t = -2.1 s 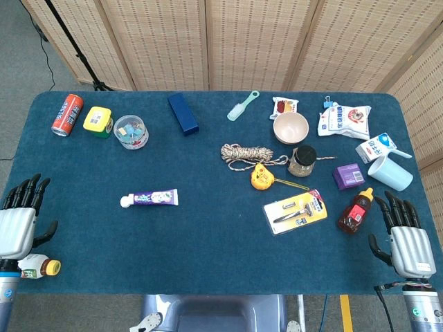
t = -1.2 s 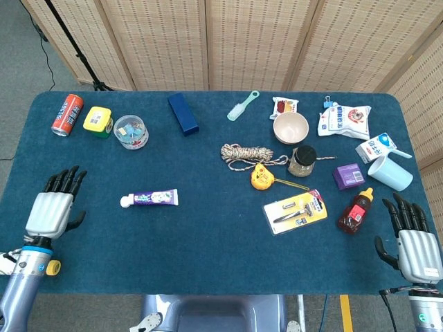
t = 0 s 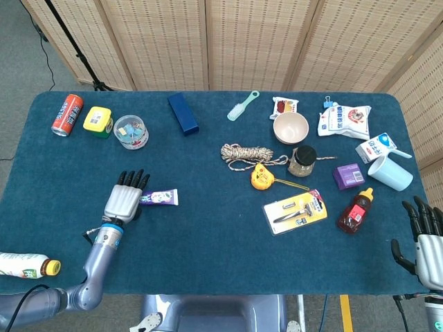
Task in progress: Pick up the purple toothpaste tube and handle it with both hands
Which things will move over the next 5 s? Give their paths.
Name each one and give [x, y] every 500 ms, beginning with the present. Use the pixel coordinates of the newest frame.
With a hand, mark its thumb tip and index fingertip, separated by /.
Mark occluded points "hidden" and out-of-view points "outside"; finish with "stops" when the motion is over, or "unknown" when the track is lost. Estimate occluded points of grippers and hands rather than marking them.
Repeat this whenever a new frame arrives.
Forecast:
purple toothpaste tube: [150, 198] [151, 196] [151, 189] [150, 178] [150, 176] [150, 176] [150, 178] [150, 186] [159, 193] [165, 195] [165, 195]
left robot hand: [141, 207]/[149, 175] [150, 202]/[157, 170] [150, 190]/[156, 159] [146, 177]/[150, 146] [149, 177]/[154, 158] [148, 176]/[153, 160] [142, 179]/[147, 164] [138, 192]/[140, 180] [150, 204]/[154, 188] [159, 205]/[170, 181] [161, 200]/[176, 175]
right robot hand: [394, 240]/[403, 202] [401, 243]/[412, 205] [403, 245]/[415, 206] [403, 245]/[415, 207] [404, 247]/[416, 208] [406, 248]/[419, 209] [407, 248]/[421, 210] [406, 249]/[421, 210] [409, 251]/[424, 212] stops

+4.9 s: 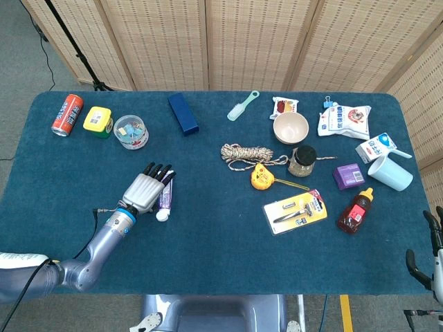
purple toothpaste tube: [165, 195] [166, 194] [177, 190] [178, 190] [179, 190] [179, 190] [178, 192] [176, 197] [170, 195] [156, 195] [159, 192]
left robot hand: [159, 199]/[175, 174] [167, 203]/[181, 179] [188, 201]/[201, 182] [187, 201]/[197, 185] [186, 200]/[194, 187] [186, 199]/[192, 190] [185, 201]/[191, 191] [183, 205]/[189, 193] [177, 203]/[183, 192] [167, 204]/[172, 192] [170, 201]/[174, 189]
right robot hand: [409, 250]/[424, 212] [412, 252]/[428, 214] [416, 254]/[433, 215] [415, 253]/[433, 214] [415, 253]/[431, 214] [414, 252]/[431, 214] [412, 251]/[428, 213] [410, 250]/[426, 211] [392, 241]/[403, 201] [350, 229]/[350, 191] [307, 232]/[295, 203]

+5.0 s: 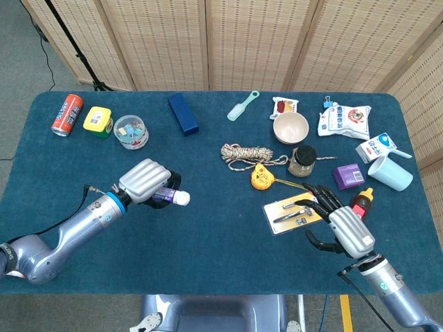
purple toothpaste tube: [159, 192] [171, 195] [185, 193] [190, 189] [193, 188] [197, 188] [201, 188] stops
left robot hand: [170, 201]/[174, 189] [182, 204]/[188, 191] [196, 202]/[201, 189] [200, 197]/[206, 185] [203, 196]/[209, 183] [207, 197]/[213, 184] [211, 197]/[217, 185] stops
right robot hand: [307, 232]/[295, 203] [288, 231]/[274, 199] [275, 229]/[261, 197] [267, 228]/[251, 195] [261, 229]/[244, 197] [256, 228]/[239, 197] [253, 228]/[236, 197] [253, 228]/[236, 196] [249, 229]/[232, 196] stops

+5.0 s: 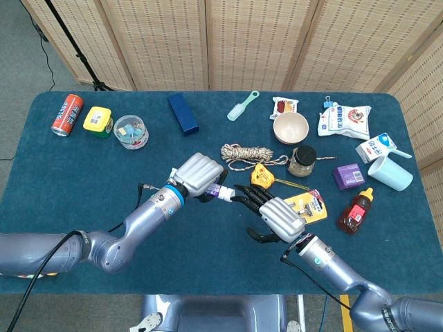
purple toothpaste tube: [203, 187] [203, 186] [190, 183] [186, 183] [190, 184] [199, 188] [208, 191] [219, 191] [230, 193] [238, 194] [242, 195]
left robot hand: [214, 196]/[219, 183] [214, 196]/[219, 183] [201, 194]/[206, 181] [197, 194]/[201, 180] [201, 194]/[206, 181] [210, 198]/[216, 184] [220, 201]/[226, 186] [232, 200]/[237, 186] [243, 201]/[248, 186] [251, 201]/[255, 187] [255, 202]/[259, 187]
right robot hand: [248, 229]/[231, 199] [247, 229]/[230, 203] [263, 225]/[251, 188] [270, 225]/[268, 178] [284, 210]/[288, 161] [300, 199]/[289, 159] [304, 193]/[289, 159] [305, 191]/[289, 159] [302, 186]/[287, 157] [297, 182]/[285, 156] [291, 182]/[282, 157]

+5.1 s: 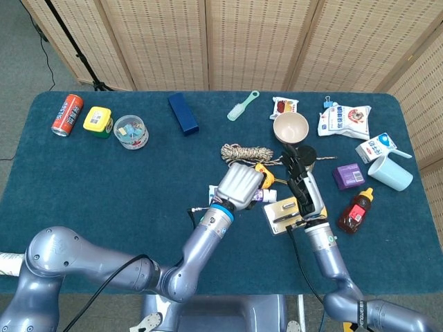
purple toothpaste tube: [243, 195] [246, 196] [249, 196] [252, 195] [253, 195] [253, 194] [254, 194] [252, 195] [253, 197] [255, 200] [247, 200]
left robot hand: [256, 202]/[260, 187] [260, 202]/[264, 187] [262, 202]/[267, 187] [265, 202]/[269, 187] [266, 201]/[270, 186] [267, 201]/[271, 186] [267, 201]/[271, 186] [267, 201]/[271, 186] [267, 200]/[271, 186] [268, 199]/[272, 185] [264, 197]/[269, 183]
right robot hand: [289, 182]/[282, 158] [282, 182]/[278, 158] [278, 180]/[276, 156] [278, 177]/[274, 155] [280, 177]/[273, 154] [283, 176]/[272, 154] [285, 176]/[273, 154] [283, 178]/[271, 154] [279, 181]/[268, 155] stops

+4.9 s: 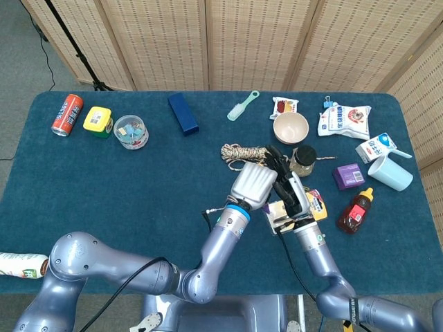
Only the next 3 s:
purple toothpaste tube: [250, 199] [227, 205] [197, 218] [192, 219] stops
left robot hand: [267, 198]/[271, 184] [247, 193]/[253, 179] [215, 183]/[219, 168] [192, 167]/[194, 150] [145, 169]/[148, 151] [92, 178]/[94, 159] [61, 183]/[62, 165]
right robot hand: [276, 183]/[265, 155] [291, 179]/[285, 152] [302, 177]/[296, 150] [309, 178]/[311, 144] [311, 186]/[328, 140] [330, 196]/[349, 144] [345, 201]/[361, 149]

